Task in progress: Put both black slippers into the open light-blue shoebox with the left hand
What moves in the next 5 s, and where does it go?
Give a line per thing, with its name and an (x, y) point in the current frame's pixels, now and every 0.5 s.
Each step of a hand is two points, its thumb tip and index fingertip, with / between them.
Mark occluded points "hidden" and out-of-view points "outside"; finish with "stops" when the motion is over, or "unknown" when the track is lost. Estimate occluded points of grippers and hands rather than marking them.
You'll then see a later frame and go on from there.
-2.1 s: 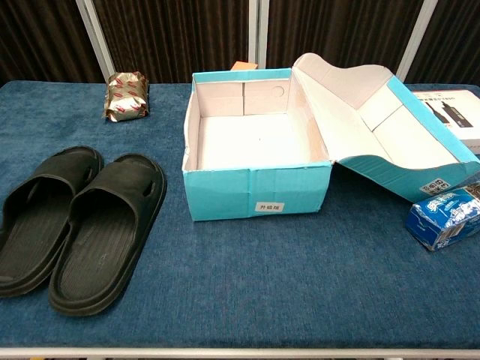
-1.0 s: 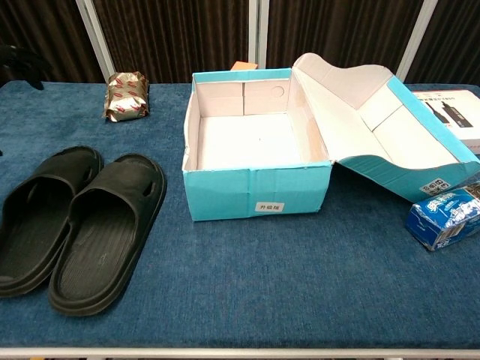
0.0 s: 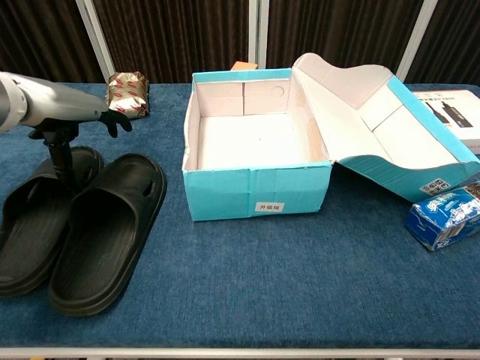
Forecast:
black slipper: (107, 233) (107, 233) (107, 234) (107, 234) (101, 182) (109, 114) (181, 50) (240, 58) (261, 81) (270, 95) (277, 119)
five-fingered robot hand: (79, 192)/(115, 137) (89, 196)/(128, 152) (103, 197)/(131, 163) (106, 193)/(125, 159) (90, 140)/(104, 106) (95, 78)/(97, 46) (166, 23)/(162, 0) (223, 34)/(219, 8) (243, 60)/(240, 25) (249, 78)/(250, 39) (257, 103)/(257, 64)

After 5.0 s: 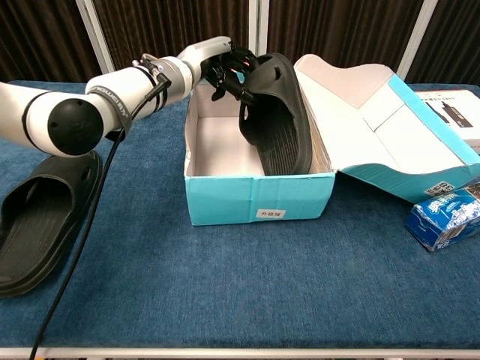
black slipper: (277, 119) (276, 131) (275, 137) stops
black slipper: (43, 220) (43, 220) (43, 220) (43, 220) (43, 220) (43, 220) (43, 220) (43, 220) (41, 205) (43, 157) (92, 48)
five-fingered robot hand: (257, 103)/(257, 64) (254, 120)/(255, 84) (252, 132)/(256, 93) (251, 131)/(262, 83) (240, 117)/(253, 58) (108, 83)/(128, 17) (49, 138)/(72, 88) (37, 189)/(61, 145) (33, 180)/(41, 142) (29, 126)/(26, 96) (74, 17)/(69, 0)

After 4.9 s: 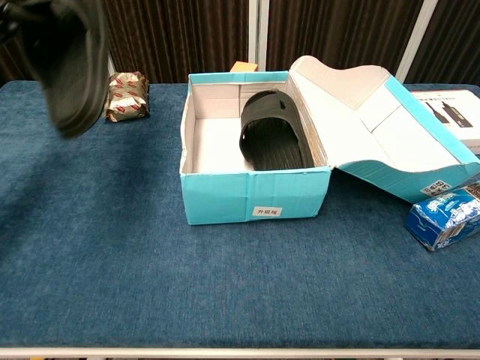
black slipper: (67, 54) (193, 22) (223, 55) (226, 88) (223, 112) (220, 127) (228, 128) stops
five-fingered robot hand: (49, 21)/(43, 0) (171, 0)/(171, 0) (197, 29)/(197, 0) (204, 66)/(203, 30) (206, 95)/(203, 60) (205, 117)/(203, 85) (214, 114)/(209, 84) (212, 118)/(207, 86) (209, 134)/(206, 95) (212, 135)/(218, 77) (207, 125)/(223, 68)

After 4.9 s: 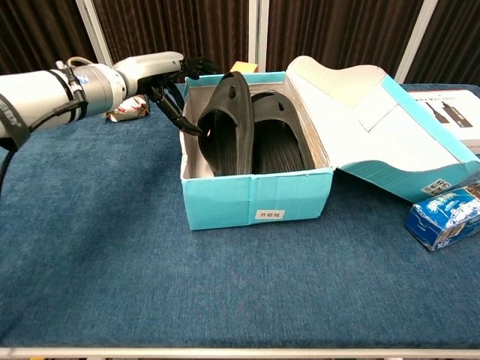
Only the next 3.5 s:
black slipper: (227, 130) (227, 130) (227, 130) (219, 134) (214, 137) stops
five-fingered robot hand: (203, 133)/(220, 71) (226, 92)/(234, 54) (247, 90)/(247, 67) (237, 105)/(232, 85) (229, 119)/(224, 97) (228, 92)/(221, 73) (93, 69)/(98, 23) outside

